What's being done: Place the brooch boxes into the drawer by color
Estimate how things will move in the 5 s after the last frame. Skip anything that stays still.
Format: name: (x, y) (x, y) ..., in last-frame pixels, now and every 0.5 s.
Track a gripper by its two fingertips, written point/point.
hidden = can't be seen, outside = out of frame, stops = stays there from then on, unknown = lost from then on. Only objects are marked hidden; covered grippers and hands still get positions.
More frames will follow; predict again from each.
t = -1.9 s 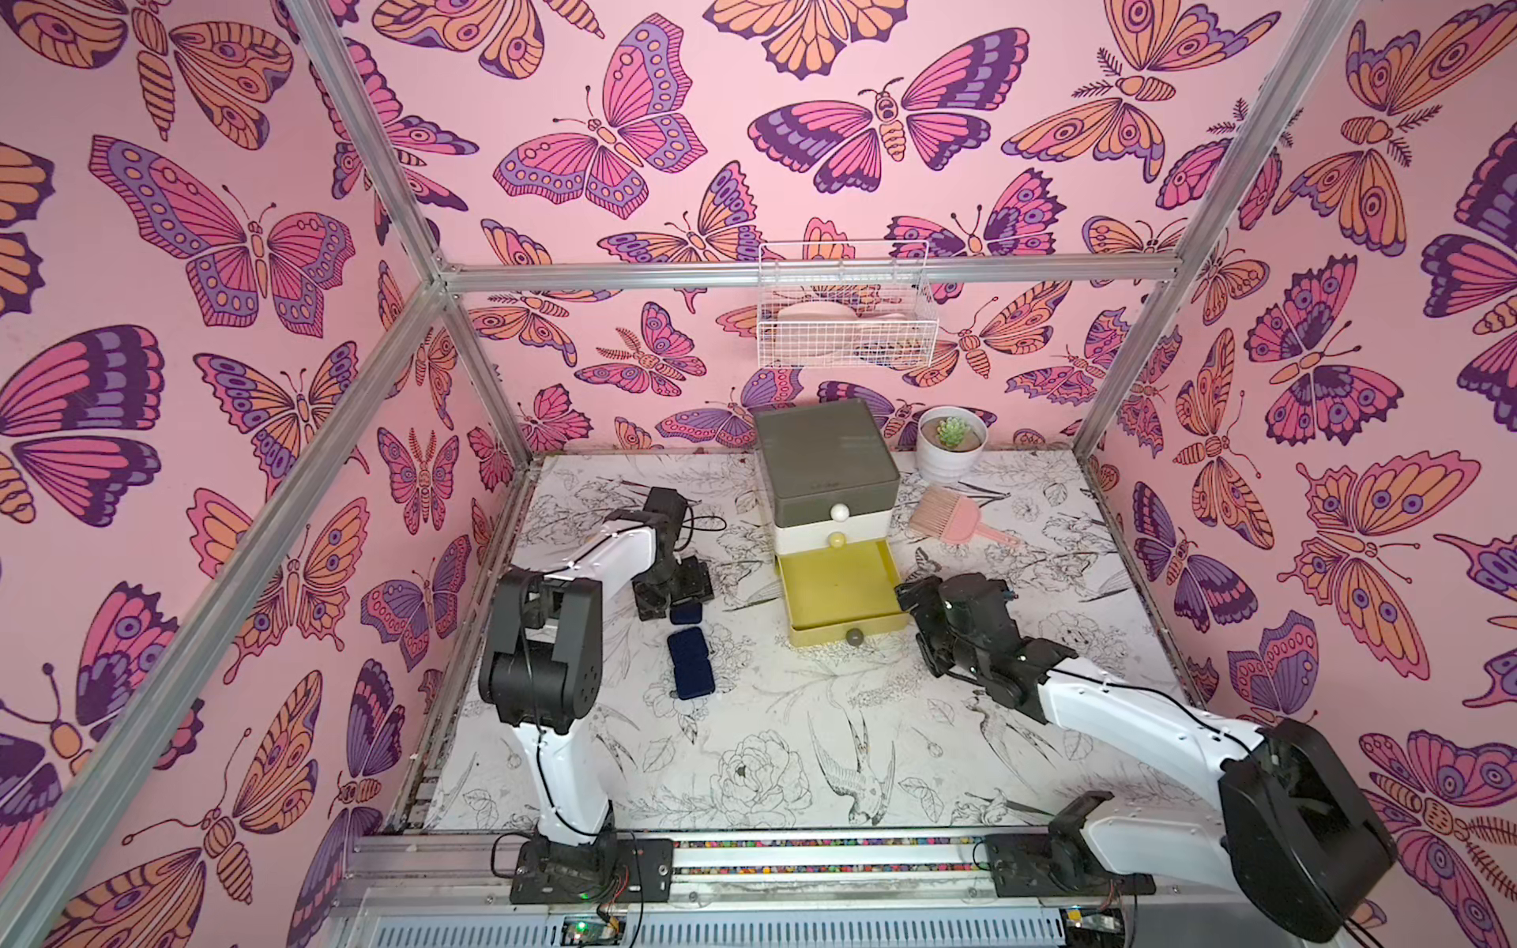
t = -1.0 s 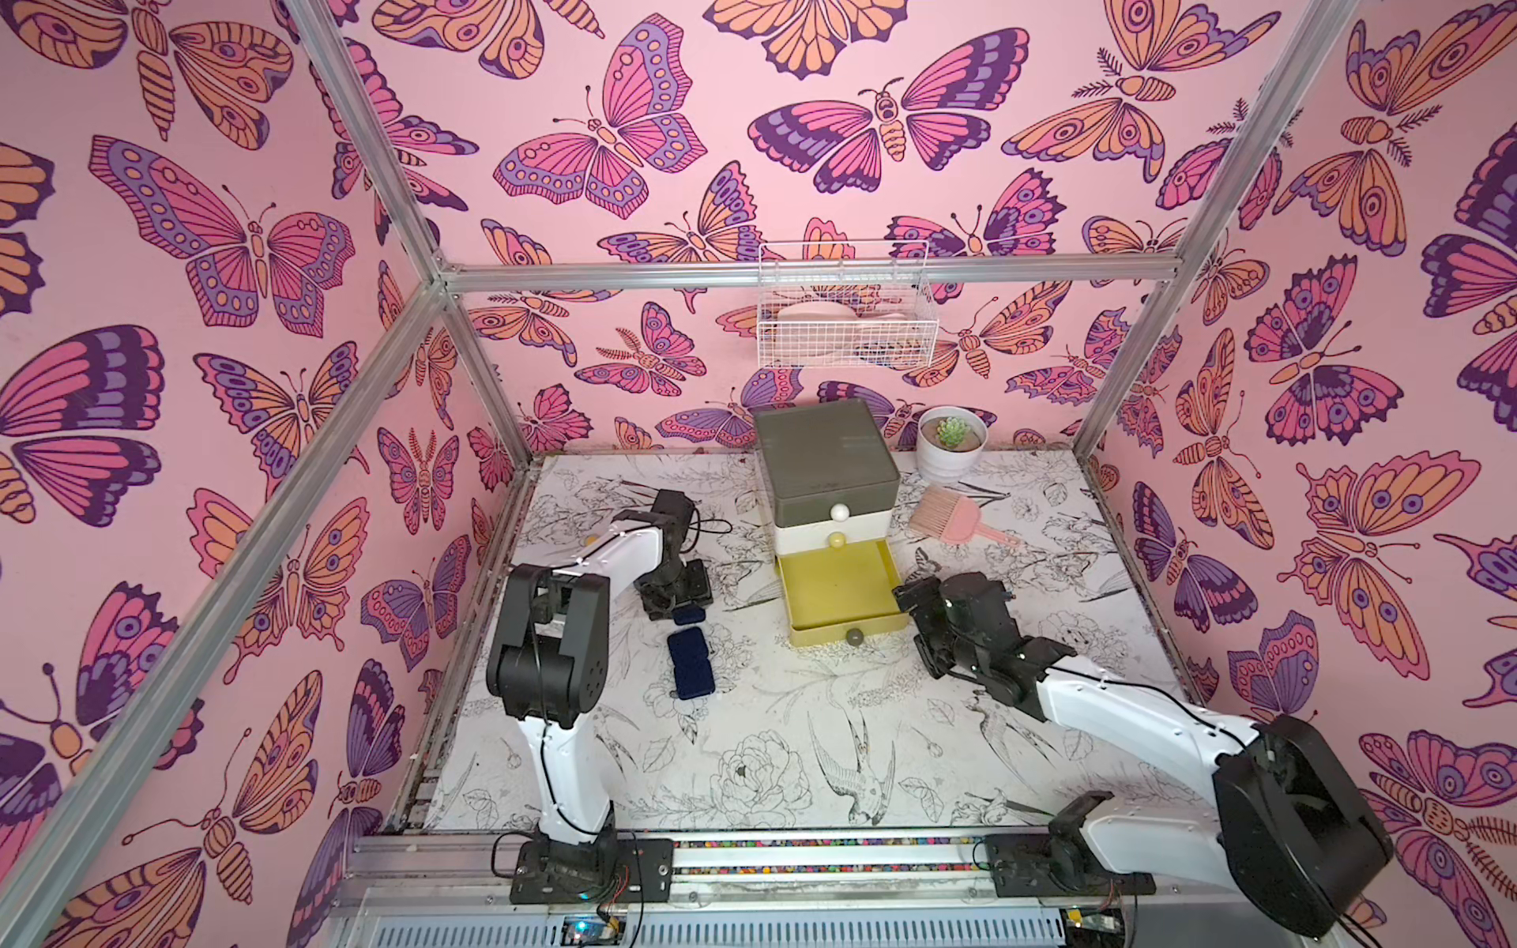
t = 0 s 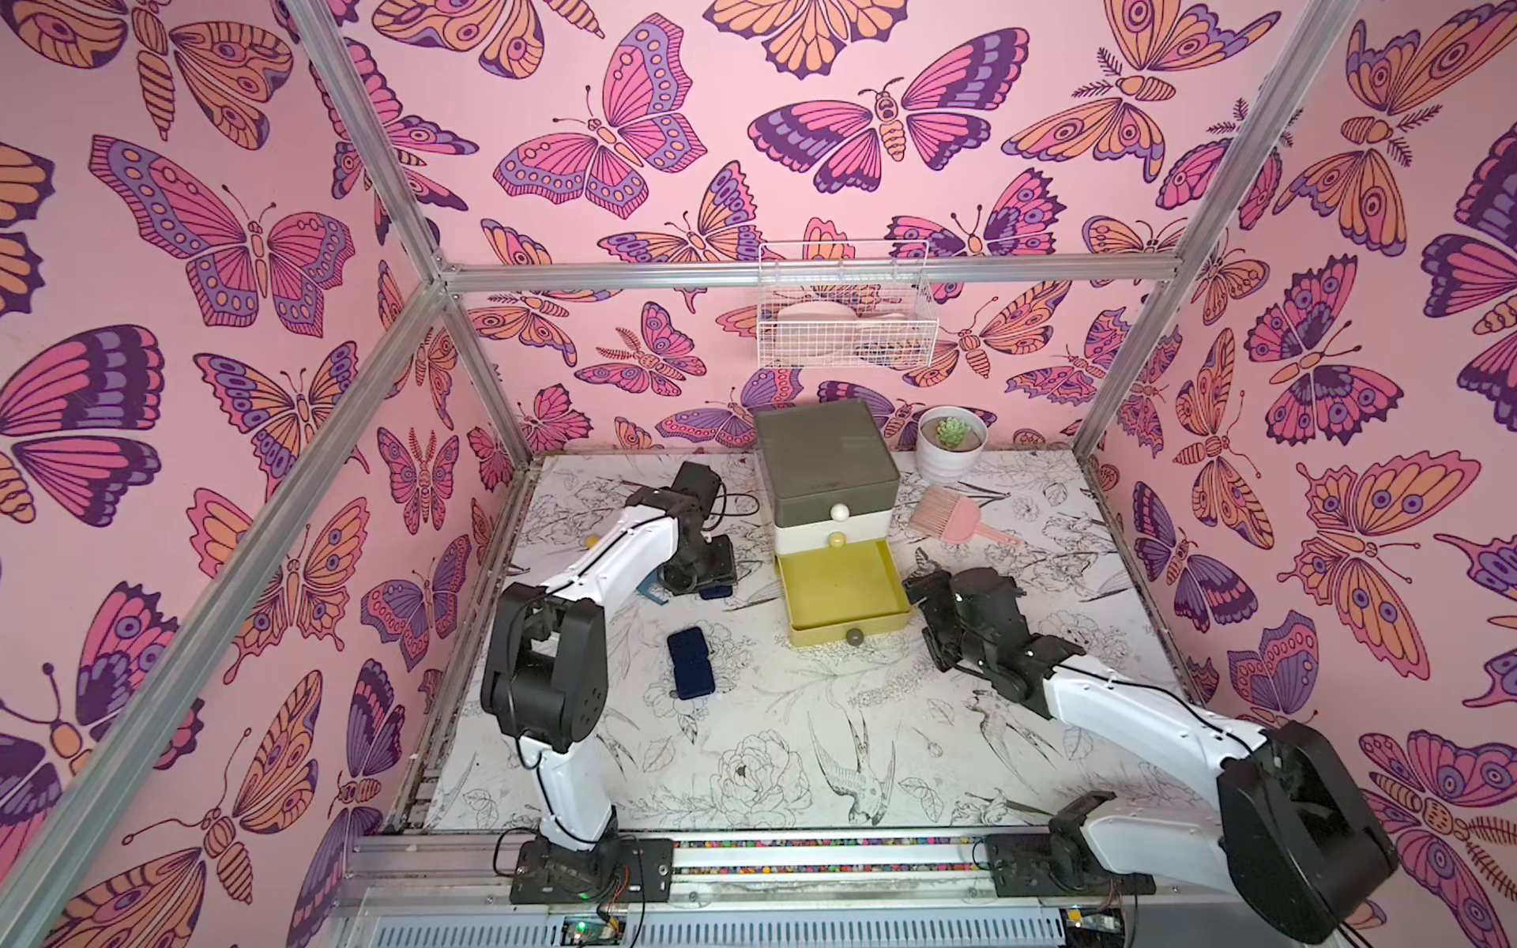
navy blue brooch box: (713, 583) (777, 571) (796, 590) (806, 590) (841, 586) (846, 601) (844, 616) (844, 616) (844, 616) (844, 616) hidden
robot's left gripper: (701, 589)/(732, 582) (763, 577)/(795, 568) (784, 595)/(815, 585) (789, 591)/(821, 582) (831, 578)/(865, 573) (834, 585)/(870, 583) (826, 582)/(875, 580) (708, 485)/(757, 470) (578, 563)/(623, 534) (574, 585)/(620, 556) (578, 588)/(624, 559)
robot's right gripper: (905, 583)/(924, 630) (932, 567)/(950, 613) (930, 565)/(948, 611) (924, 568)/(944, 613) (926, 562)/(945, 607) (930, 572)/(950, 616) (928, 571)/(950, 614) (828, 538)/(875, 545) (688, 589)/(735, 574) (675, 645)/(719, 624) (672, 655)/(711, 634)

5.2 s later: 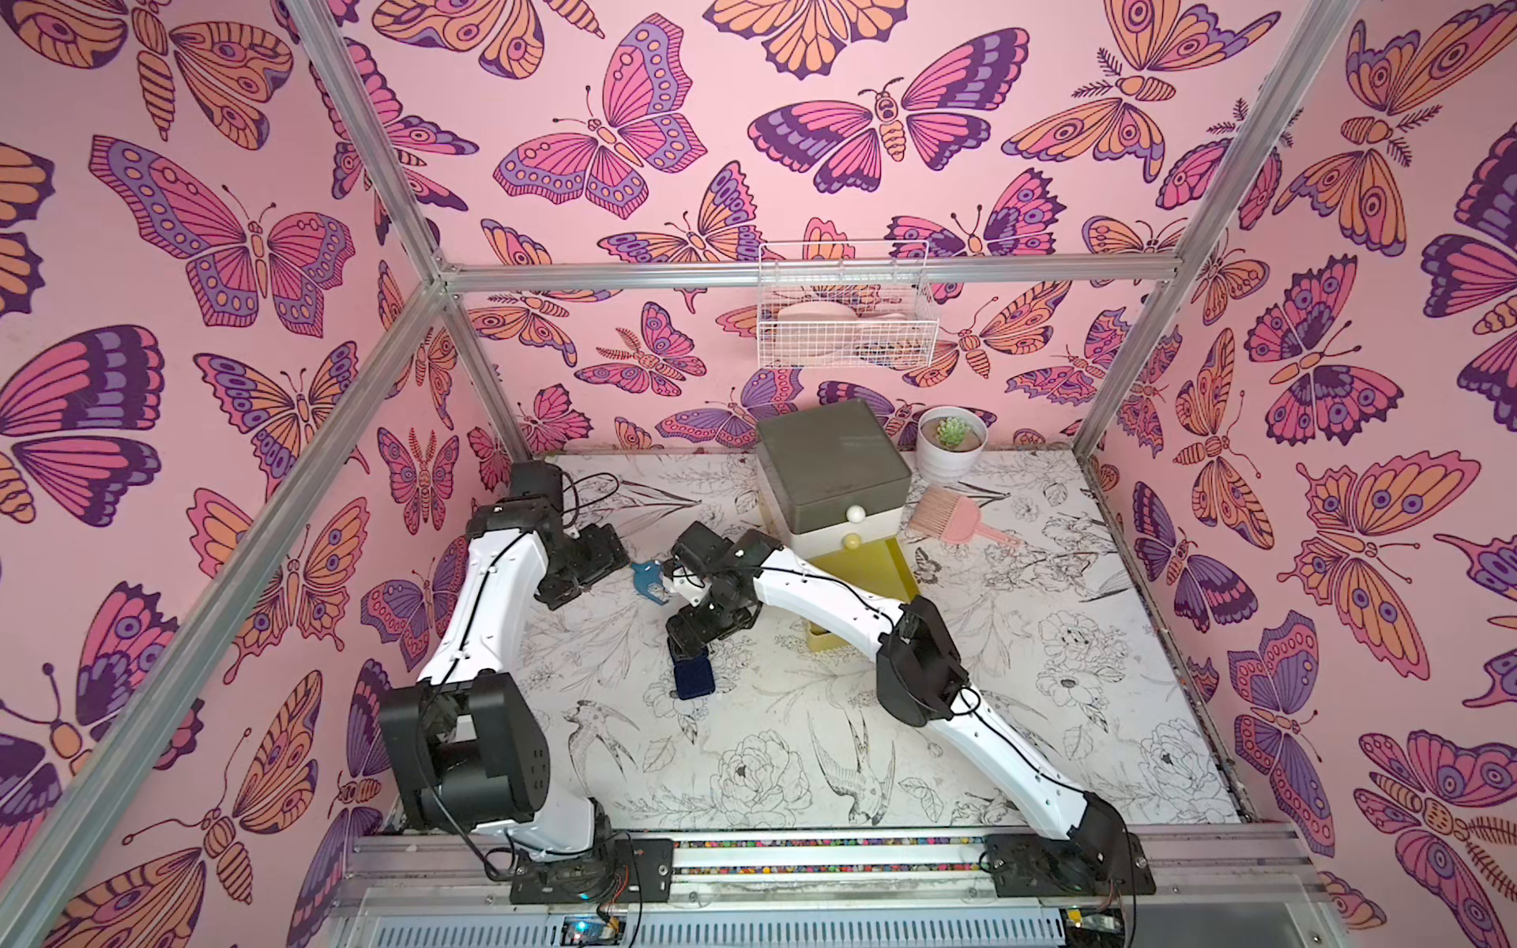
navy blue brooch box: (687, 645) (687, 647) (693, 637) (767, 571) (870, 576) (877, 581) (884, 597) hidden hidden (889, 607) (889, 607)
robot's left gripper: (579, 591)/(625, 562) (581, 592)/(626, 563) (582, 594)/(627, 565) (603, 591)/(649, 565) (624, 578)/(669, 555) (626, 576)/(671, 554) (626, 576)/(671, 554) (621, 575)/(666, 551) (587, 569)/(631, 541) (590, 584)/(634, 555) (591, 587)/(635, 558)
robot's right gripper: (672, 658)/(710, 636) (667, 665)/(703, 638) (677, 653)/(705, 630) (736, 575)/(770, 556) (854, 582)/(893, 574) (863, 586)/(901, 582) (869, 605)/(911, 599) (846, 597)/(891, 583) (714, 623)/(748, 585) (676, 685)/(699, 641) (680, 706)/(700, 662)

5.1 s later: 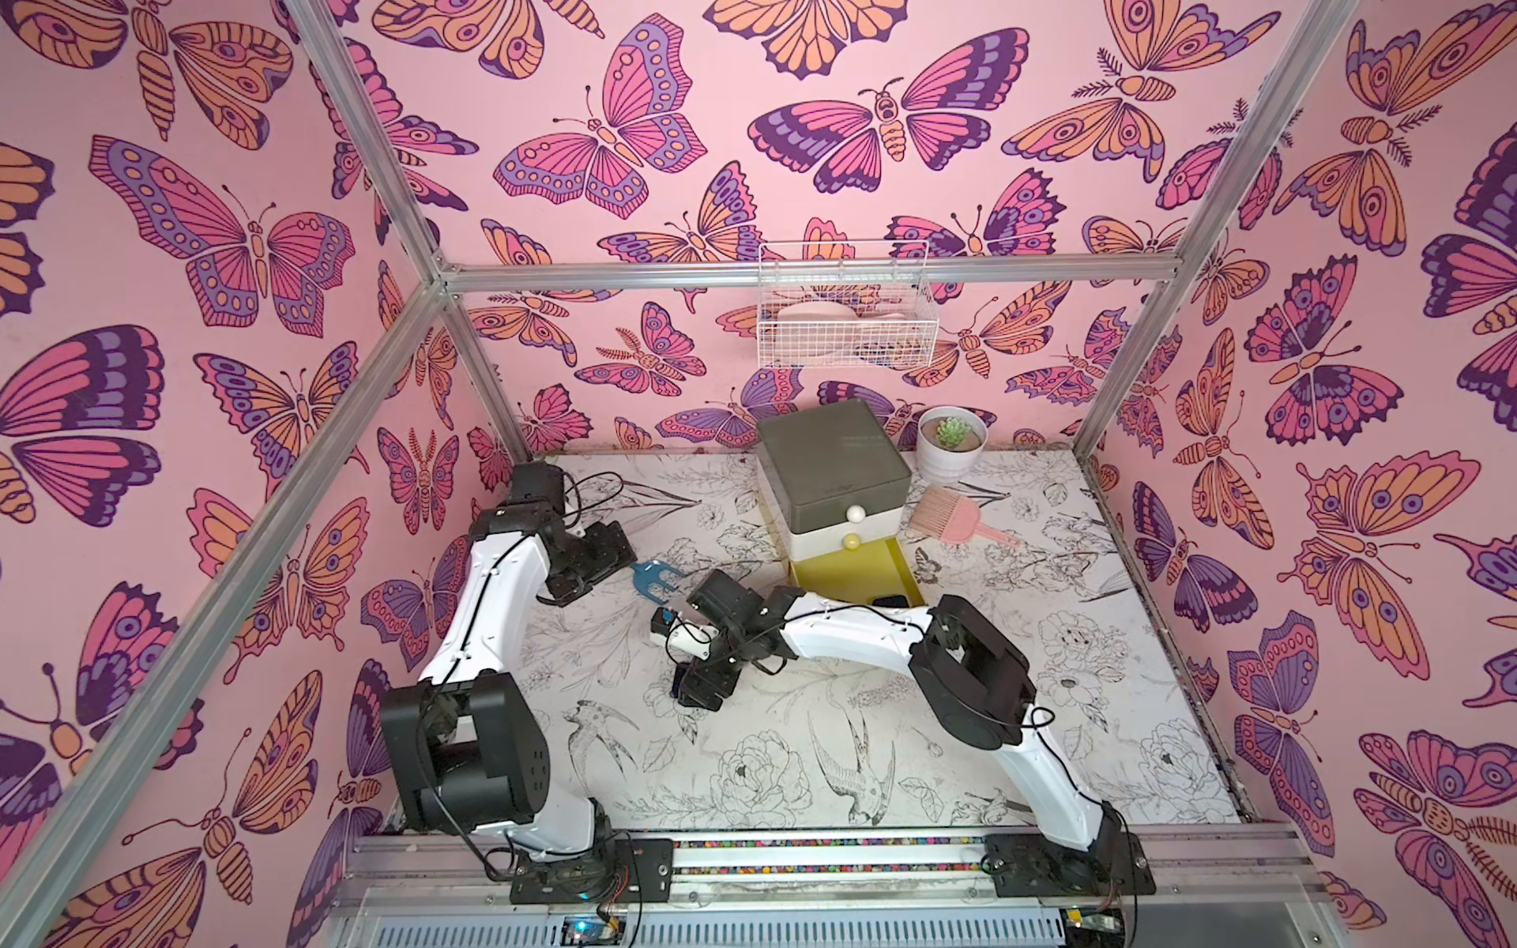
navy blue brooch box: (692, 680) (696, 664) (730, 623) (855, 550) (905, 563) (884, 567) stops
robot's right gripper: (681, 704)/(700, 661) (688, 691)/(700, 664) (712, 626)/(733, 604) (855, 556)/(885, 550) (890, 564)/(919, 567) (870, 564)/(899, 567) (865, 558)/(901, 561) (884, 565)/(919, 567) (878, 653)/(906, 654) (863, 639)/(887, 639) (863, 630)/(877, 629)

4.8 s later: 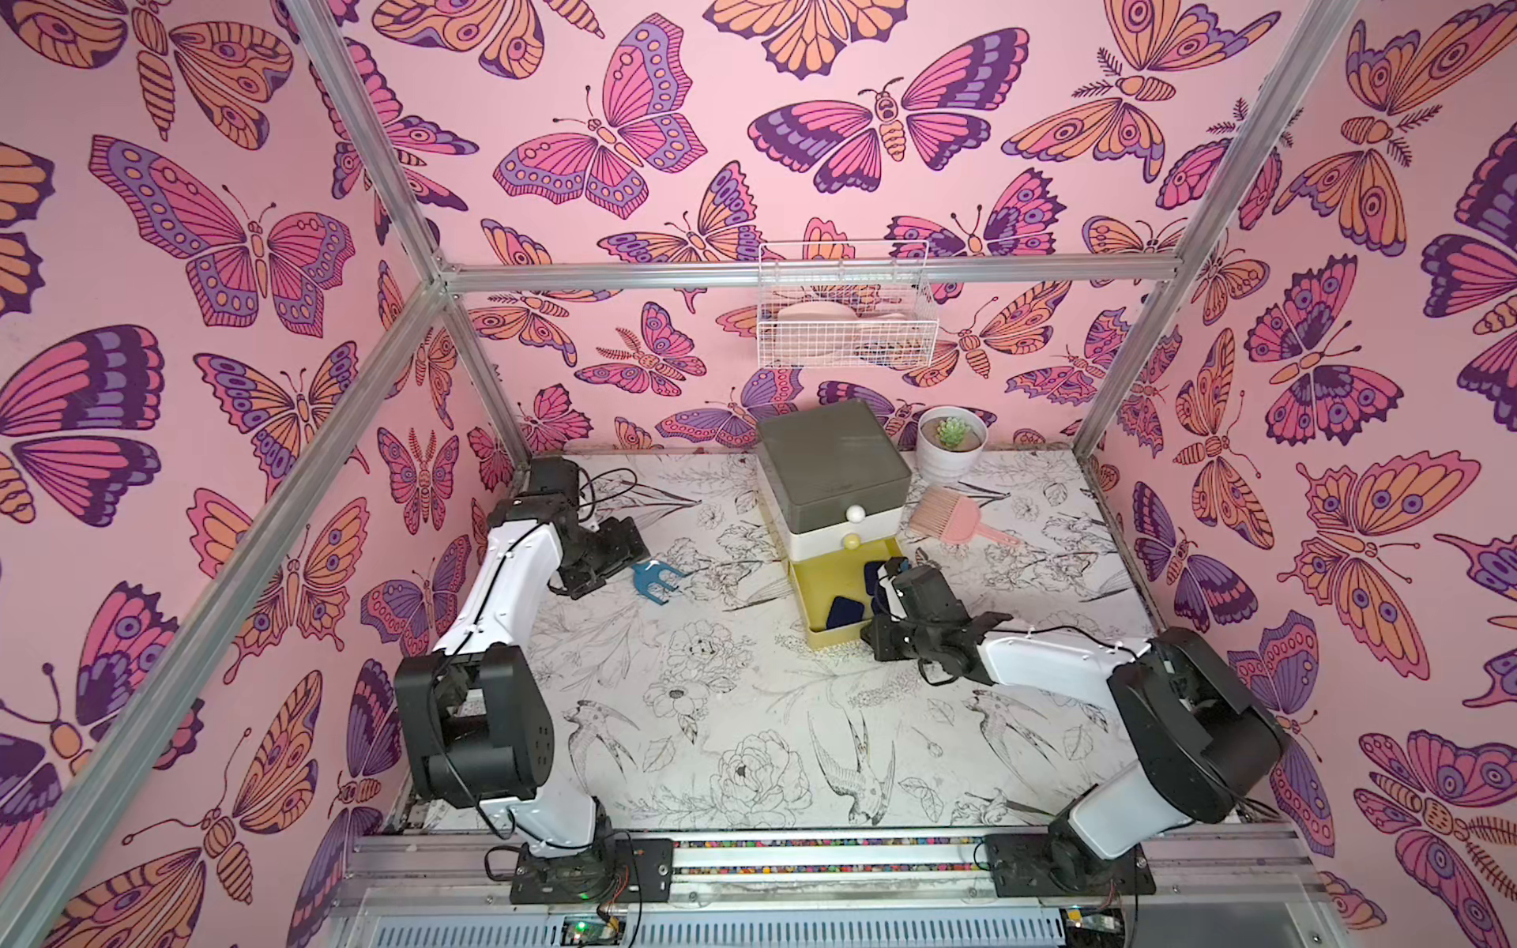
navy blue brooch box: (844, 611) (838, 592) (832, 576) (834, 576) (834, 575) (834, 574) hidden hidden hidden hidden hidden
navy blue brooch box: (889, 602) hidden hidden (875, 564) (875, 564) (875, 562) hidden hidden hidden hidden hidden
navy blue brooch box: (879, 576) (873, 560) hidden (868, 550) (868, 549) (868, 547) hidden hidden hidden hidden hidden
yellow drawer: (858, 588) (850, 570) (844, 557) (844, 557) (844, 556) (842, 550) (836, 532) stops
robot's right gripper: (867, 634)/(877, 634) (855, 615)/(869, 614) (847, 595)/(867, 593) (880, 572)/(890, 573) (908, 589)/(909, 589) (893, 583)/(894, 584) (873, 559)/(874, 560) (870, 564)/(876, 568) (925, 565)/(926, 566) (906, 527)/(907, 528) (888, 524)/(889, 525)

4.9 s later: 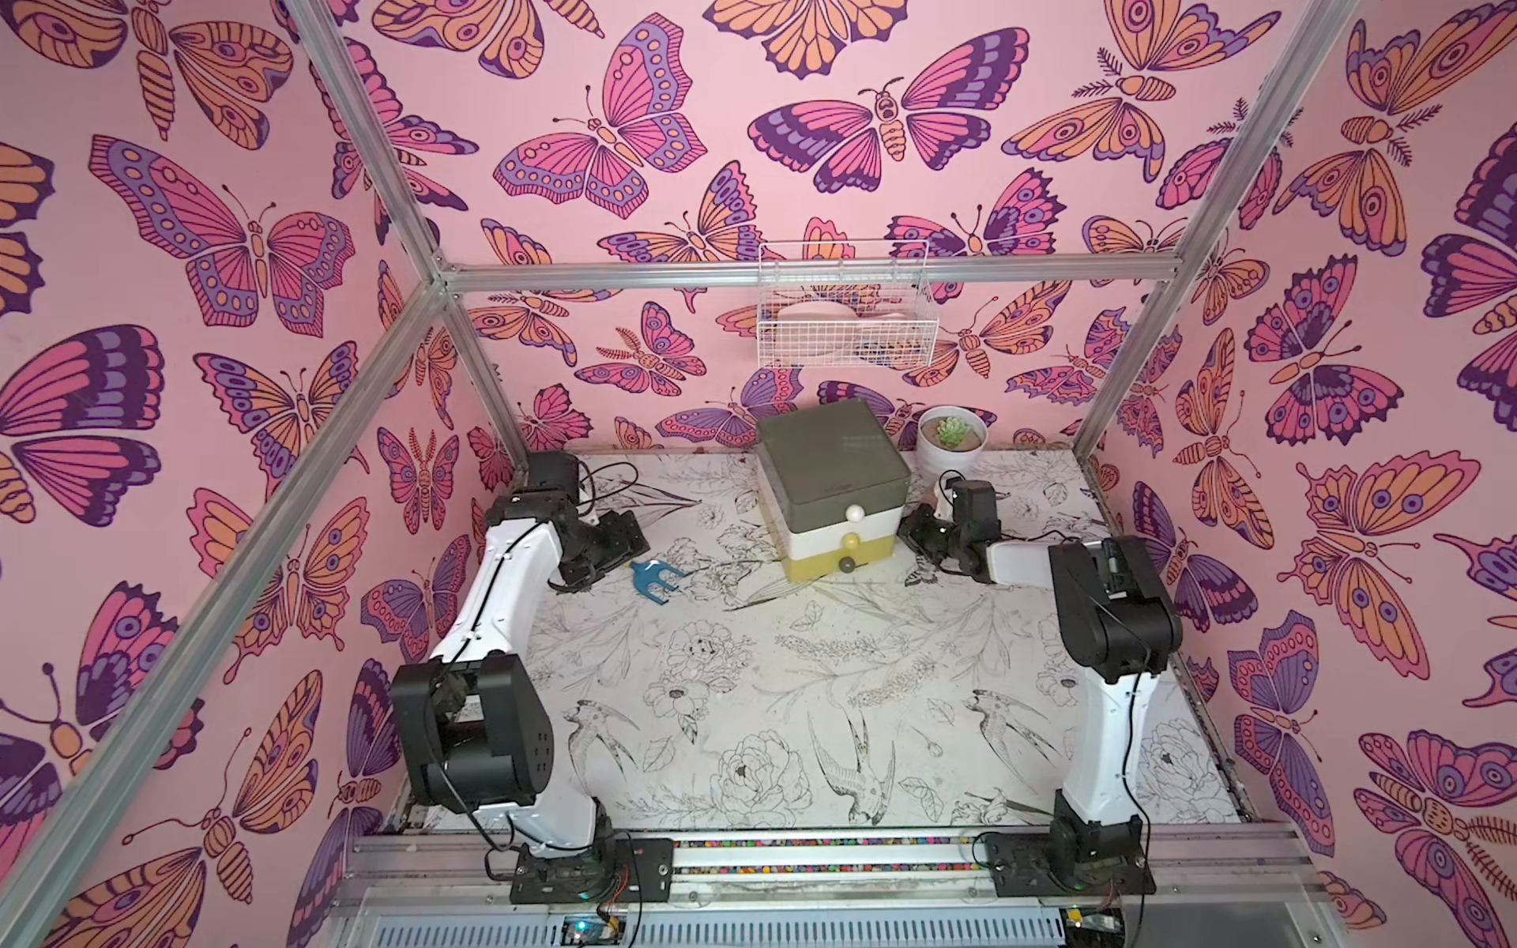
small drawer cabinet with olive top: (832, 486) (808, 493) stops
yellow drawer: (834, 529) (808, 534) stops
robot's left gripper: (604, 574)/(648, 547) (602, 574)/(647, 547) (596, 574)/(643, 548) (563, 545)/(620, 518) (548, 585)/(609, 568) (564, 585)/(623, 573) stops
robot's right gripper: (889, 525)/(890, 526) (863, 529)/(864, 530) (855, 536)/(859, 540) (889, 497)/(934, 514) (1029, 516)/(1090, 541) (1028, 565)/(1090, 584) (1010, 587)/(1070, 600) stops

